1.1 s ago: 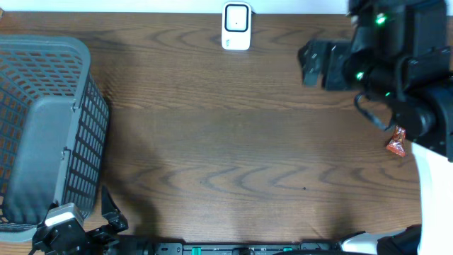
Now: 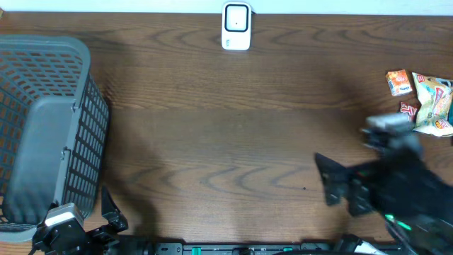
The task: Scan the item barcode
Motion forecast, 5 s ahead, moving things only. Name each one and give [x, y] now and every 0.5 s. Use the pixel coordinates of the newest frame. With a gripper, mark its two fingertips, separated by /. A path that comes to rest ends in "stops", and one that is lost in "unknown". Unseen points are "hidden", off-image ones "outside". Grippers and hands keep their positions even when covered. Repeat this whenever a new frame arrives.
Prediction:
robot's left gripper: [56, 205]/[104, 188] [56, 205]/[104, 188] [56, 205]/[104, 188] [56, 205]/[104, 188] [56, 205]/[104, 188] [56, 205]/[104, 188] [55, 199]/[102, 181] [100, 150]/[138, 142] [111, 147]/[150, 145] stops
robot's right gripper: [316, 155]/[369, 143] [360, 173]/[414, 163] [353, 127]/[403, 130] [353, 133]/[398, 137] [344, 141]/[383, 147] stops

